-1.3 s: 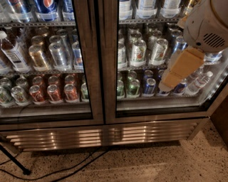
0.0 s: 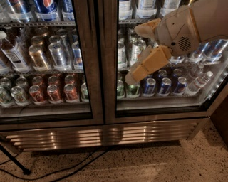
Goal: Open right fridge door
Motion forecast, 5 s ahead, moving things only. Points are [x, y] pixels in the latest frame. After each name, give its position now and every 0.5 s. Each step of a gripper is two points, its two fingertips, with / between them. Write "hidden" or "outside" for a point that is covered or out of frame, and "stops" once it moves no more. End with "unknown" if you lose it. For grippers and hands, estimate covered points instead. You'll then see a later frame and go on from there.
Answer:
robot gripper with yellow fingers: [136, 29]/[128, 81] [129, 26]/[122, 79] [114, 22]/[111, 74] [115, 16]/[112, 71] [115, 10]/[113, 67] [122, 8]/[118, 66] [125, 8]/[121, 65] [125, 11]/[121, 64] [118, 15]/[115, 58] [115, 13]/[113, 58] [114, 13]/[110, 57]

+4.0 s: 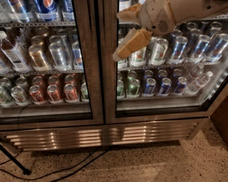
robot gripper with yellow fingers: [118, 15]/[115, 58] [115, 13]/[113, 58] [114, 13]/[110, 57] [113, 13]/[107, 56] [114, 13]/[105, 57] [114, 14]/[104, 58] [114, 15]/[103, 56] [114, 15]/[100, 50] [114, 16]/[100, 40] [114, 17]/[100, 34] [114, 17]/[101, 33]

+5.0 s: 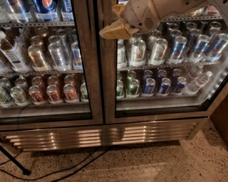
robot gripper with yellow fingers: [114, 17]/[101, 33] [114, 16]/[101, 29] [113, 15]/[102, 25] [113, 14]/[102, 22] [113, 13]/[102, 22] [113, 13]/[103, 21] stops

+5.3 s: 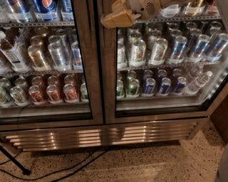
robot gripper with yellow fingers: [112, 11]/[102, 20] [112, 11]/[102, 19] [112, 10]/[102, 19] [112, 9]/[101, 19] [112, 9]/[100, 18] [112, 7]/[99, 17] [112, 7]/[99, 17] [112, 7]/[98, 17] [112, 8]/[98, 18] [112, 7]/[99, 17] [113, 6]/[99, 17]

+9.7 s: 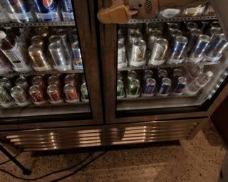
robot gripper with yellow fingers: [112, 5]/[98, 15] [112, 5]/[98, 16] [112, 5]/[98, 15] [112, 5]/[98, 15] [113, 4]/[98, 15] [111, 4]/[97, 14] [109, 3]/[95, 14] [108, 4]/[93, 15] [109, 4]/[96, 14] [111, 3]/[99, 12] [111, 2]/[99, 11]

